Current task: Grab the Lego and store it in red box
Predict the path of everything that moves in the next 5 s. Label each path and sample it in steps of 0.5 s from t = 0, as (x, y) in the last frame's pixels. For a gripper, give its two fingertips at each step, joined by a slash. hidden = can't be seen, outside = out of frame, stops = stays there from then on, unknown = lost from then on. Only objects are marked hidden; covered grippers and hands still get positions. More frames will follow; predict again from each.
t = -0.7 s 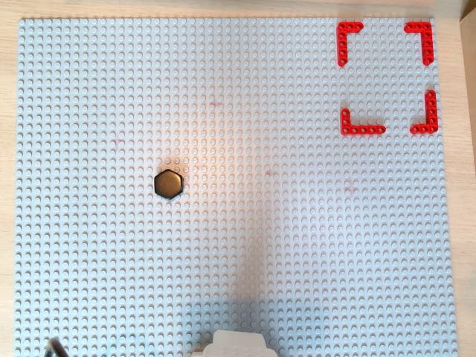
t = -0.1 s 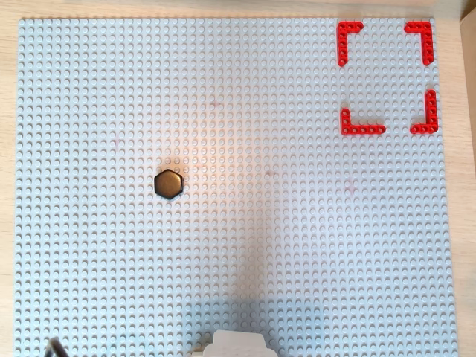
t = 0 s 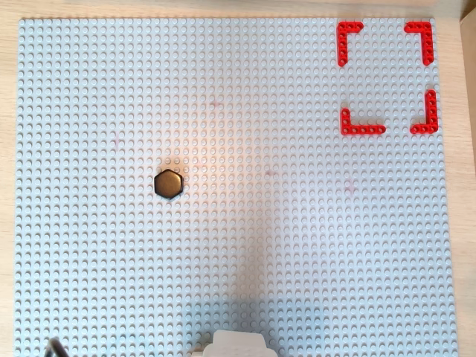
white robot gripper: outside outside outside outside (229, 324)/(280, 325) (154, 249)/(187, 238) (120, 221)/(153, 201) (102, 210)/(139, 182) (102, 204)/(140, 172) (130, 205)/(163, 174) (149, 201)/(178, 175)

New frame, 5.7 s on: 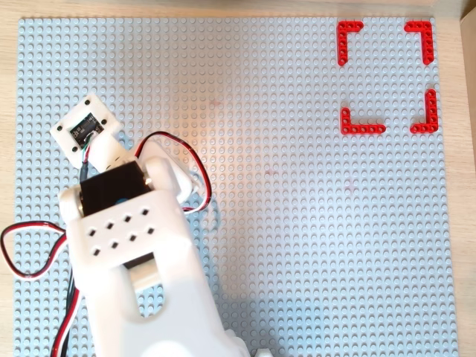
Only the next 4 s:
white robot gripper: (158, 193)/(180, 176) (248, 168)/(250, 151) (338, 143)/(321, 126) (405, 114)/(374, 99) (392, 89)/(361, 73) (402, 115)/(356, 94) (416, 153)/(358, 129) outside outside

